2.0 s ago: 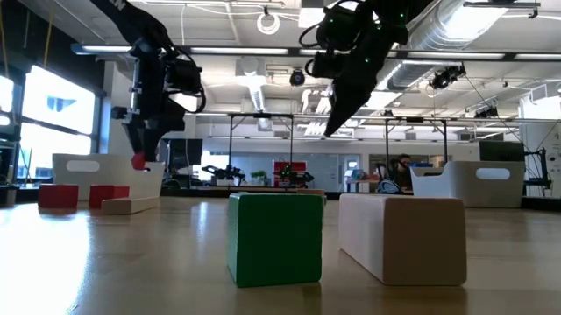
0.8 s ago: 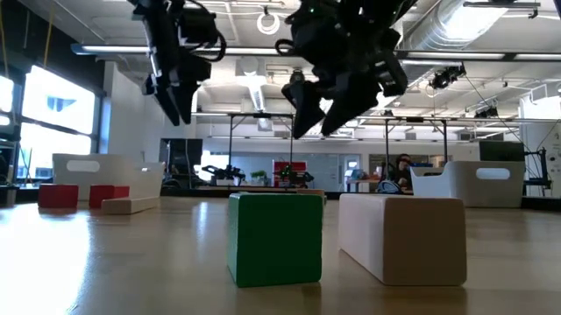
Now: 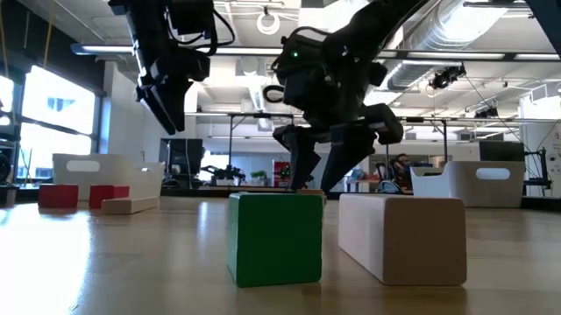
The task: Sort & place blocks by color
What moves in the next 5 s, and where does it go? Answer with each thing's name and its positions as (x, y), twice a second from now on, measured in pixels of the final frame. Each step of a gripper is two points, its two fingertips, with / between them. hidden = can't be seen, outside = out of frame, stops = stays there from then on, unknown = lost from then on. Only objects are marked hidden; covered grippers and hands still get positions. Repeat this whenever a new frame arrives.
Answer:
plain wooden block: (310, 199) (310, 199) (317, 198) (345, 182) (384, 171) (419, 123) (437, 144) (448, 157) hidden hidden hidden
robot's left gripper: (173, 133)/(180, 131) (174, 133)/(180, 130) (175, 132)/(181, 131) (181, 131)/(187, 129) (181, 131)/(187, 129) (180, 131)/(188, 129) (180, 131)/(188, 129) (179, 131)/(188, 129) (179, 132)/(188, 129) (150, 135)/(163, 133) (132, 132)/(150, 131)
robot's right gripper: (323, 191)/(296, 191) (317, 214)/(303, 212) (323, 209)/(319, 209) (352, 191)/(348, 191) (388, 178)/(386, 178) (403, 129)/(405, 127) (425, 138)/(428, 136) (438, 174)/(441, 173) (438, 179)/(444, 177) (436, 174)/(443, 171) (430, 167)/(438, 164)

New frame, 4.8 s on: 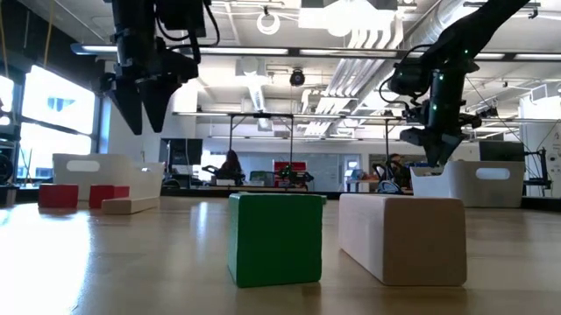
red rectangular block: (109, 196) (109, 196) (109, 195) (109, 194) (107, 195) (106, 196) (125, 181) (147, 146) (144, 117) (129, 128) (123, 143)
robot's left gripper: (139, 133)/(156, 132) (111, 140)/(132, 142) (103, 162)/(127, 164) (95, 178)/(120, 181) (91, 193)/(116, 195) (105, 193)/(119, 195) (120, 187)/(128, 187) (163, 134)/(170, 132) (143, 115)/(151, 116) (128, 126)/(137, 127) (119, 150)/(127, 153)
robot's right gripper: (433, 167)/(441, 164) (425, 166)/(432, 163) (420, 166)/(427, 163) (420, 166)/(427, 163) (420, 166)/(427, 163) (420, 164)/(427, 162) (406, 146)/(413, 145) (397, 141)/(403, 143) (392, 134)/(398, 137) (359, 111)/(364, 114) (340, 92)/(346, 95)

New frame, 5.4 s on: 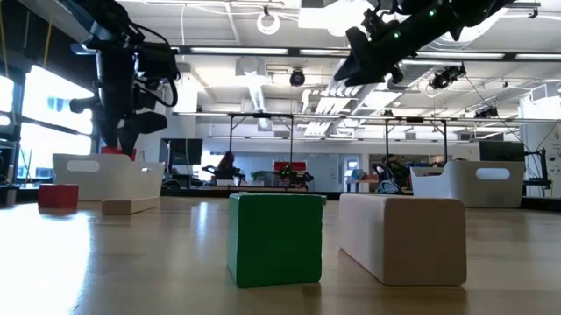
flat green block: (316, 200) (316, 200) (316, 200) (316, 200) (316, 200) (316, 200) (316, 200) (316, 200) (317, 200) (313, 185) (307, 166)
robot's left gripper: (116, 150)/(128, 154) (113, 149)/(127, 154) (157, 127)/(170, 126) (182, 120)/(193, 116) (182, 132)/(193, 130) (182, 134)/(193, 133) (182, 134)/(193, 133) stops
robot's right gripper: (334, 79)/(344, 84) (330, 65)/(340, 74) (322, 84)/(333, 92) (313, 115)/(325, 122) (300, 120)/(313, 124) (308, 155)/(324, 158) (311, 183)/(328, 185) (312, 201)/(331, 202) (320, 204)/(328, 205) (320, 200)/(325, 200) (305, 167)/(309, 168)

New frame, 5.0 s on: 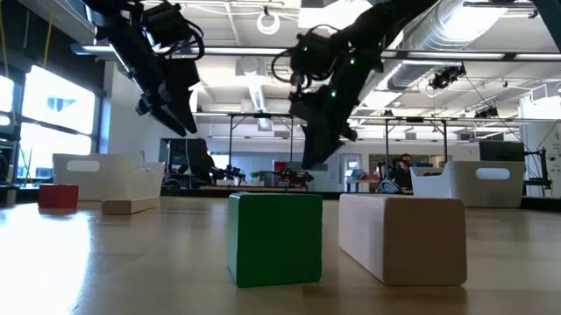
flat green block: (307, 166) (280, 122) (261, 101) (249, 87) (246, 84) (245, 83) (236, 87) (178, 91) (127, 81) hidden hidden
robot's left gripper: (186, 135)/(195, 132) (220, 109)/(218, 98) (234, 86)/(229, 74) (239, 80)/(234, 68) (239, 83)/(237, 73) (238, 79)/(237, 75) (229, 88)/(227, 84) (182, 81)/(180, 75) (53, 55)/(44, 40) outside outside
robot's right gripper: (305, 167)/(309, 168) (278, 122)/(280, 124) (260, 101)/(261, 104) (248, 85)/(249, 89) (245, 81)/(247, 85) (245, 81)/(246, 85) (246, 77)/(249, 87) (269, 86)/(271, 98) (274, 93)/(276, 104) (278, 97)/(279, 107) (278, 97)/(279, 107)

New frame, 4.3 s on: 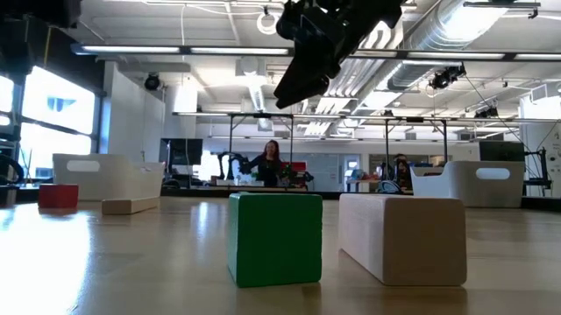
robot's left gripper: outside outside outside outside outside (50, 64)/(23, 37) (120, 73)/(106, 57) (147, 77)/(137, 64) (166, 76)/(161, 65) (210, 51)/(215, 38) (212, 56)/(219, 45)
robot's right gripper: (276, 96)/(278, 106) (278, 97)/(279, 107) (280, 99)/(281, 109) (285, 103)/(286, 113) (337, 121)/(336, 133) (397, 123)/(390, 136) (465, 136)/(454, 133) outside/(558, 168) outside outside outside

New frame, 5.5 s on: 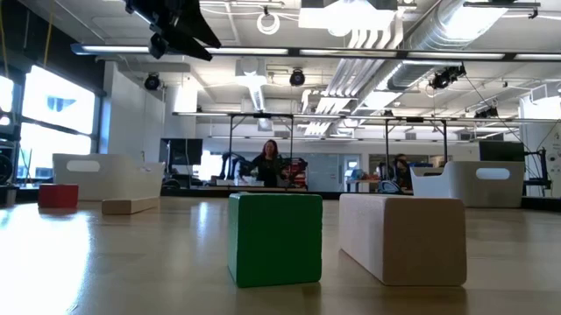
flat wooden block: hidden hidden hidden hidden hidden hidden hidden (457, 107) (459, 108) (461, 116) (460, 129)
robot's left gripper: (212, 58)/(220, 48) (216, 61)/(224, 51) (216, 61)/(224, 52) (217, 61)/(223, 52) (216, 62)/(222, 53) (209, 70)/(213, 62) (210, 82)/(212, 77) (218, 101)/(219, 100) (228, 116)/(229, 116) (237, 133)/(237, 132) (247, 141)/(246, 140)
robot's right gripper: outside outside outside outside outside outside (496, 138)/(501, 134) (442, 106)/(448, 103) (440, 103)/(446, 100) (451, 117)/(458, 113) (448, 137)/(454, 134)

